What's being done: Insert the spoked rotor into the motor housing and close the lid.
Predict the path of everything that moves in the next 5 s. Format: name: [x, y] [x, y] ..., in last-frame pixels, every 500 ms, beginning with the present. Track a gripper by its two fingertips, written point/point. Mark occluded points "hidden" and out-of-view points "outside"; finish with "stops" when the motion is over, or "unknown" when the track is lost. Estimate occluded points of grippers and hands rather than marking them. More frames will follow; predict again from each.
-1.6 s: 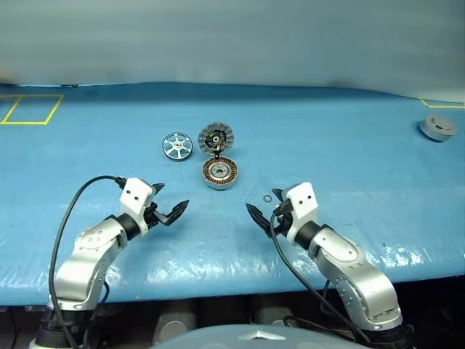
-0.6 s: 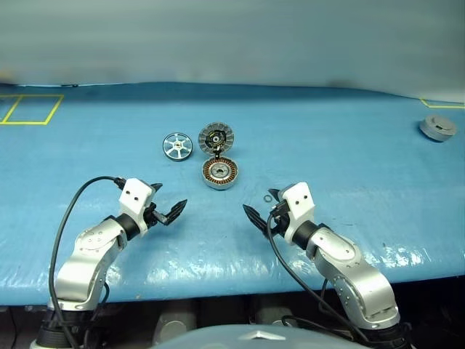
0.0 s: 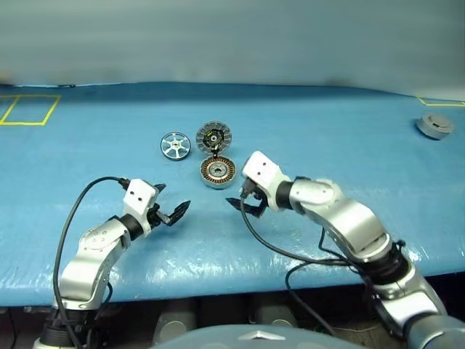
motor housing with copper coils: [219, 173] [219, 173] [219, 173] [219, 174] [218, 182] [217, 205] stops
round motor lid: [215, 138] [215, 138] [215, 138] [215, 139] [215, 146] [218, 168] stops
left gripper: [166, 185]/[190, 201] [168, 191]/[193, 207] [170, 195]/[195, 211] [170, 194]/[195, 209] [169, 195]/[194, 210] [167, 196]/[193, 212] [170, 196]/[195, 212] [171, 195]/[197, 212] stops
right gripper: [225, 198]/[243, 175] [219, 196]/[230, 170] [213, 194]/[220, 166] [213, 191]/[218, 170] [212, 195]/[217, 183] [206, 221]/[215, 206] [194, 232]/[215, 203] [223, 213]/[247, 193] [252, 193]/[280, 183] [247, 193]/[273, 187] [263, 200]/[270, 198]

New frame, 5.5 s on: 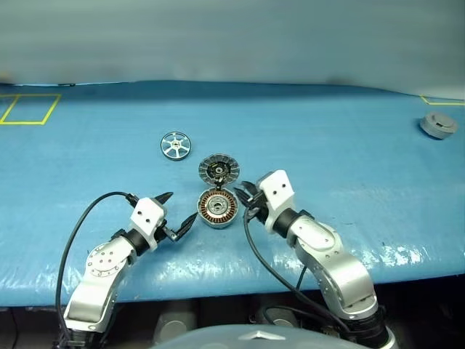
small ring washer: [237, 185] [214, 205] stops
left gripper: [174, 193]/[198, 212] [180, 204]/[203, 225] [180, 205]/[203, 226] [180, 204]/[203, 225] [181, 204]/[204, 225] [181, 203]/[204, 224] [179, 203]/[202, 223] [170, 194]/[194, 213] [146, 156]/[172, 173] [163, 136]/[181, 160] [174, 132]/[182, 157]
right gripper: [234, 188]/[241, 182] [210, 207]/[217, 201] [210, 208]/[218, 201] [212, 207]/[218, 201] [214, 205]/[219, 200] [212, 203]/[216, 199] [209, 199]/[212, 196] [210, 197]/[212, 194] [222, 201]/[224, 198] stops

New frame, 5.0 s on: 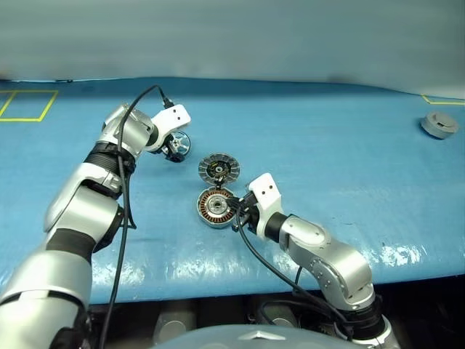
left gripper: [174, 132]/[182, 157] [175, 135]/[182, 155] [177, 136]/[182, 151] [177, 137]/[182, 151] [177, 137]/[182, 151] [176, 138]/[181, 150] [176, 139]/[182, 151] [176, 140]/[182, 153] [171, 142]/[179, 158] [171, 137]/[180, 152] [173, 142]/[178, 150]

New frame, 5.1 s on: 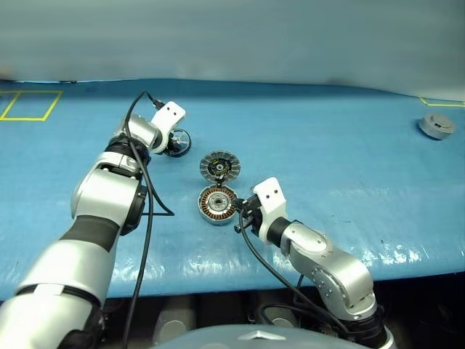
spoked rotor: [176, 143] [177, 143] [178, 144] [173, 158] [168, 189] [188, 198] [217, 182] [220, 193] [220, 197] [219, 200] [219, 201]
left gripper: [173, 142]/[178, 149] [173, 144]/[177, 150] [173, 147]/[176, 152] [164, 161]/[167, 166] [158, 192]/[159, 196] [177, 200]/[178, 205] [207, 186]/[207, 190] [209, 194]/[209, 198] [208, 196]/[208, 200] [207, 197]/[207, 202] [210, 191]/[212, 201]
right gripper: [231, 201]/[232, 199] [232, 202]/[234, 200] [234, 203]/[236, 201] [233, 202]/[234, 200] [230, 204]/[232, 202] [234, 213]/[236, 211] [247, 226]/[248, 224] [244, 225]/[245, 223] stops

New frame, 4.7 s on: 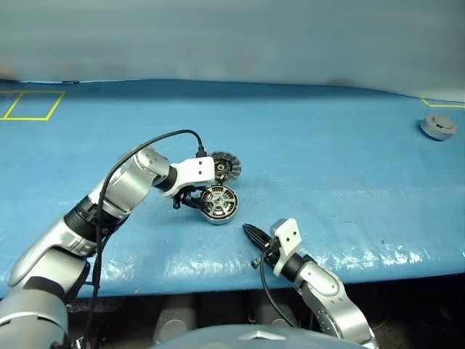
round motor lid: [220, 167] [220, 167] [220, 167] [220, 167] [220, 167] [221, 172] [218, 195] [217, 201] stops
left gripper: [206, 189]/[209, 207] [213, 191]/[214, 197] [210, 172]/[210, 175] [205, 147]/[205, 149] [213, 148]/[213, 151] [223, 160]/[222, 163] [213, 183]/[212, 186] [214, 176]/[213, 179] [206, 181]/[207, 183] [198, 207]/[200, 209] [196, 214]/[197, 217]
right gripper: [242, 226]/[243, 224] [242, 226]/[243, 224] [243, 228]/[244, 226] [244, 231]/[245, 229] [235, 237]/[237, 235] [236, 240]/[238, 237] [236, 235]/[238, 233] [241, 208]/[246, 205] [227, 193]/[241, 179] [204, 208]/[224, 182] [202, 205]/[222, 185]

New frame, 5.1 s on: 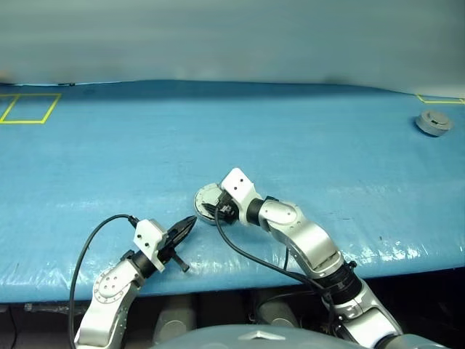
round motor lid: [214, 201] [211, 201] [209, 202] [208, 202] [207, 201] [206, 202] [206, 202] [206, 202] [207, 201] [208, 204] [206, 207]
right gripper: [202, 204]/[222, 185] [196, 203]/[217, 185] [195, 206]/[213, 187] [194, 206]/[211, 186] [194, 207]/[209, 186] [192, 207]/[208, 186] [193, 208]/[206, 186] [192, 207]/[207, 185] [194, 207]/[208, 185] [194, 209]/[210, 188] [193, 213]/[207, 190]

